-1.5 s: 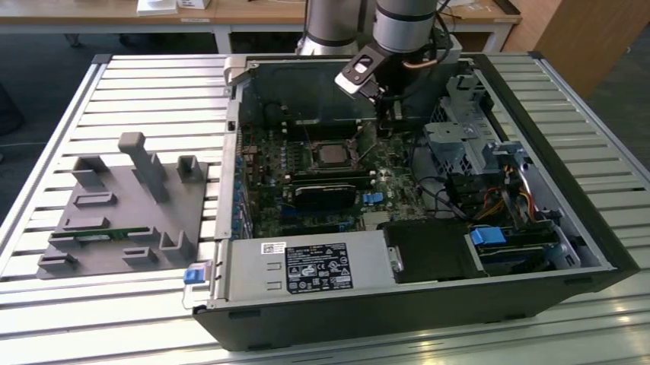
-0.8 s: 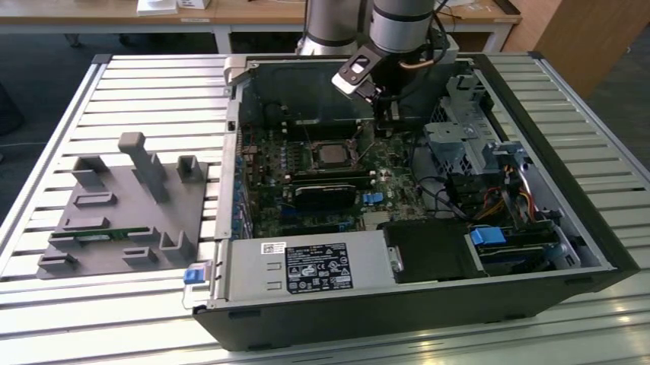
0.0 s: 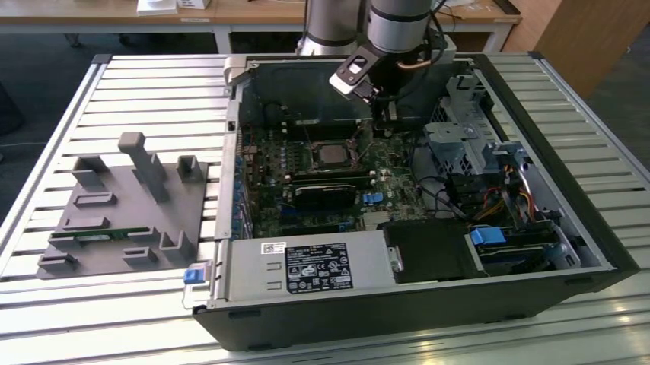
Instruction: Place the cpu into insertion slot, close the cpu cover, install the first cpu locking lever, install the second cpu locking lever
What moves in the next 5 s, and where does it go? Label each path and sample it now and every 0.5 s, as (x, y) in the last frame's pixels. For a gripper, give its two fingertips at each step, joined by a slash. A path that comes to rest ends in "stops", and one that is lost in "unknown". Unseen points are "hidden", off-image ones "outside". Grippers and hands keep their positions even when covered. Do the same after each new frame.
gripper: (376, 141)/(376, 141) (374, 142)/(374, 141) (373, 142)/(373, 141) (372, 142)/(371, 142) (370, 142)/(370, 142) (368, 142)/(368, 142) (367, 142)/(367, 142) (365, 143)/(365, 142) stops

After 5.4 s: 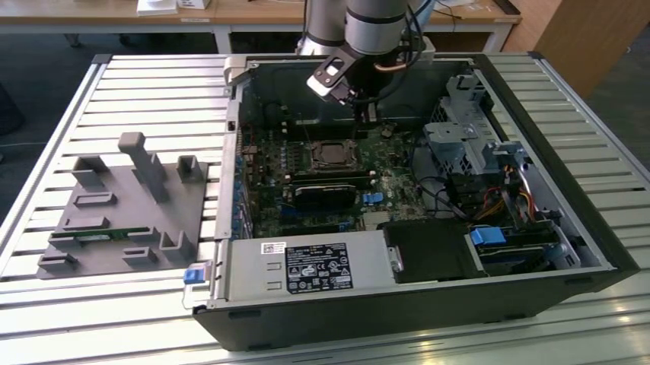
gripper: (359, 143)/(359, 143) (357, 143)/(357, 143) (356, 143)/(356, 143) (355, 144)/(355, 143) (354, 144)/(353, 143) (353, 144)/(353, 144) (351, 144)/(351, 144) (350, 144)/(350, 144) (347, 146)/(347, 145) (344, 149)/(344, 149) (341, 150)/(341, 150)

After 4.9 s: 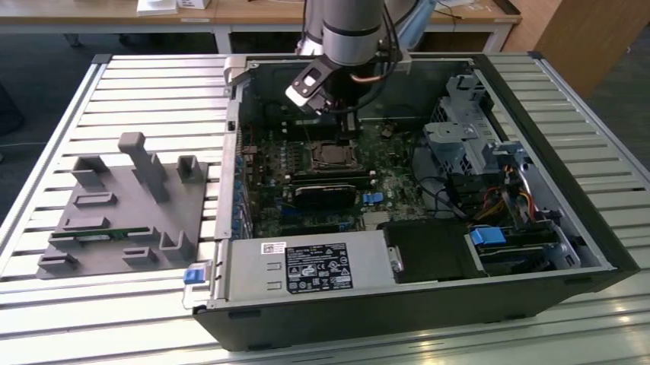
metal cpu socket cover: (341, 142) (339, 144) (337, 146) (335, 147) (334, 149) stops
gripper: (342, 150)/(342, 150) (336, 151)/(336, 151) (332, 153)/(332, 153) (330, 155)/(330, 154) (328, 156)/(327, 156) (324, 158)/(324, 157) (323, 159)/(323, 159) (323, 157)/(323, 157) (327, 156)/(327, 156) (331, 156)/(331, 156) (334, 156)/(334, 156)

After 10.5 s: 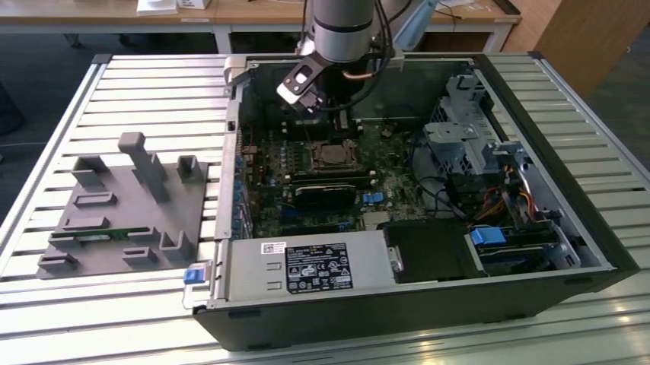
gripper: (335, 149)/(335, 148) (336, 145)/(336, 145) (336, 141)/(336, 140) (337, 135)/(337, 135) (337, 130)/(337, 130) stops

